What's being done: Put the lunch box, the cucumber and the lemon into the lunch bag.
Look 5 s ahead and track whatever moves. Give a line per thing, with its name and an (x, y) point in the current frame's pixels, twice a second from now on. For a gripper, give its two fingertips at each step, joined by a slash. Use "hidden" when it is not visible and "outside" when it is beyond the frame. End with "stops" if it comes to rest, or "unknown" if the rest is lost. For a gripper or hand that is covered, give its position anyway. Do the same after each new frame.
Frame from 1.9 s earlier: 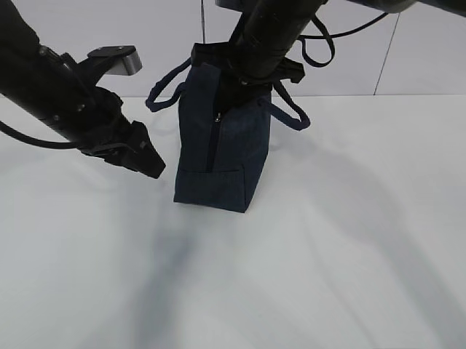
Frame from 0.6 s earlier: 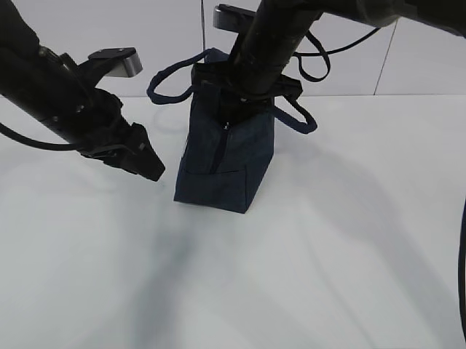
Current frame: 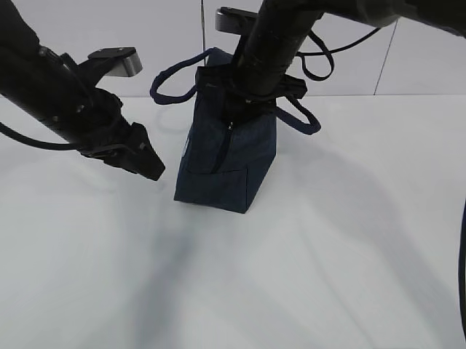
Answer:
robot's left gripper: (147, 167)/(163, 173) (147, 167)/(164, 172) (147, 166)/(164, 172) (147, 165)/(164, 171) (147, 165)/(164, 171) (147, 163)/(164, 169) (147, 157)/(165, 162) stops
robot's right gripper: (223, 124)/(237, 124) (217, 129)/(232, 130) (217, 130)/(230, 131) (220, 132)/(227, 132) (223, 131)/(223, 131) (223, 97)/(223, 97) (224, 97)/(224, 97) (210, 108)/(229, 110) (209, 118)/(230, 121) (212, 120)/(230, 122) (211, 126)/(229, 129)

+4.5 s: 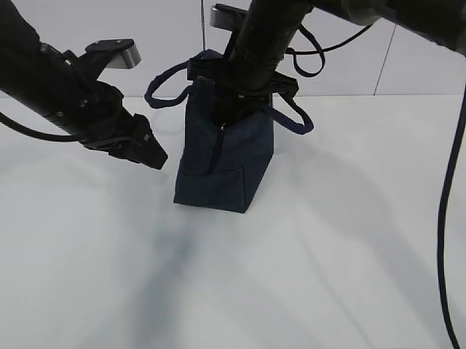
robot's right gripper: (212, 120)/(230, 122) (211, 126)/(229, 129) (207, 127)/(226, 131) (207, 128)/(225, 131) (207, 138)/(224, 140) (206, 142)/(222, 144) (206, 142)/(221, 145) (211, 146)/(216, 146) (212, 139)/(213, 139) (210, 106)/(210, 106) (217, 97)/(217, 97)

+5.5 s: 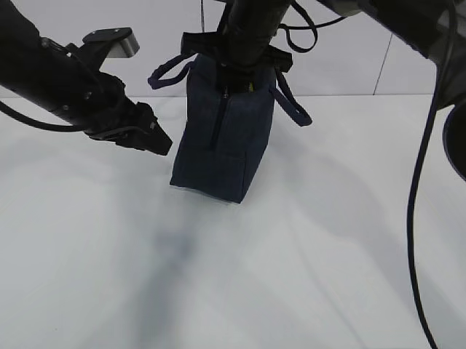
navy lunch bag: (226, 124) (228, 116) (229, 112) (230, 111) (231, 109) (233, 107) (232, 107) (232, 106) (232, 106) (233, 110) (233, 114)
robot's left gripper: (154, 143)/(172, 147) (183, 121)/(201, 129) (197, 112)/(206, 116) (202, 111)/(202, 111) (201, 108)/(201, 108) (203, 103)/(203, 103) (203, 99)/(203, 99) (202, 102)/(202, 102) (203, 103)/(203, 103) (204, 108)/(204, 108) (202, 120)/(202, 120)
robot's right gripper: (218, 90)/(219, 90) (221, 69)/(221, 69) (221, 66)/(221, 66) (228, 52)/(228, 52) (233, 47)/(233, 47) (241, 37)/(241, 37) (237, 20)/(237, 20) (239, 19)/(239, 19) (257, 11)/(257, 11) (253, 25)/(253, 25) (261, 14)/(261, 14)

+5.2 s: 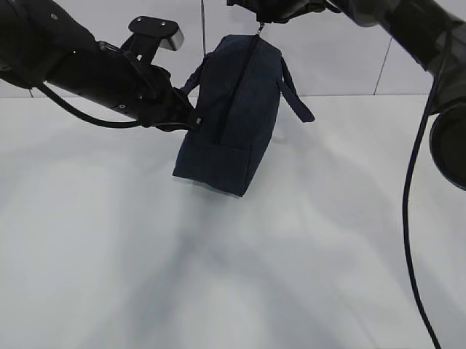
navy lunch bag: (233, 114) (234, 122) (233, 125) (232, 126) (230, 126) (220, 133) (215, 140) (211, 148) (206, 155) stops
robot's left gripper: (202, 123)/(202, 123) (203, 143)/(203, 143) (189, 124)/(201, 126) (192, 39)/(211, 38) (213, 69)/(228, 67) (214, 92)/(214, 92) (206, 113)/(206, 113) (197, 113)/(197, 113) (196, 115)/(196, 115) (200, 89)/(216, 89) (212, 92)/(225, 91)
robot's right gripper: (263, 14)/(263, 14) (261, 36)/(261, 36) (258, 36)/(258, 36) (254, 37)/(254, 37) (253, 38)/(253, 38) (251, 41)/(251, 41) (248, 58)/(248, 58) (251, 83)/(251, 83) (250, 90)/(250, 90) (245, 84)/(245, 84) (243, 84)/(243, 84)

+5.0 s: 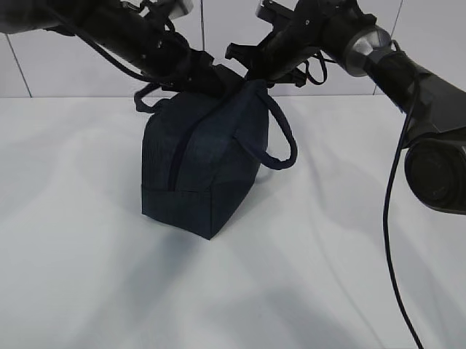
navy lunch bag: (206, 153) (200, 154) (195, 155) (193, 157) (191, 158) (186, 160) stops
robot's left gripper: (212, 95)/(225, 94) (219, 98)/(219, 98) (216, 94)/(216, 94) (215, 96)/(215, 96) (213, 98)/(213, 98) (203, 104)/(204, 104) (191, 104)/(204, 106) (155, 93)/(174, 97) (131, 67)/(153, 71) (104, 22)/(126, 25) outside
robot's right gripper: (243, 84)/(243, 84) (247, 88)/(247, 88) (248, 103)/(248, 103) (249, 114)/(249, 114) (250, 116)/(250, 116) (247, 120)/(253, 122) (258, 96)/(281, 98) (263, 51)/(287, 53) (262, 3)/(288, 7) outside (358, 14)/(392, 12)

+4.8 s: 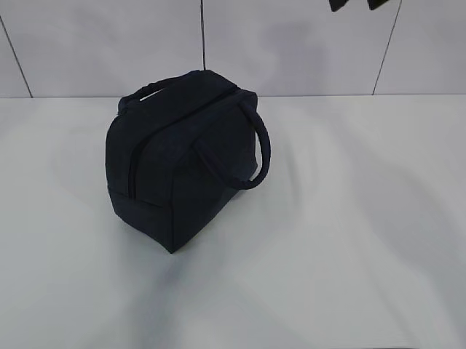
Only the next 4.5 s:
robot's left gripper: outside outside/(21, 16) outside outside stops
robot's right gripper: (334, 4)/(366, 3) (416, 33)/(453, 29) outside outside stops

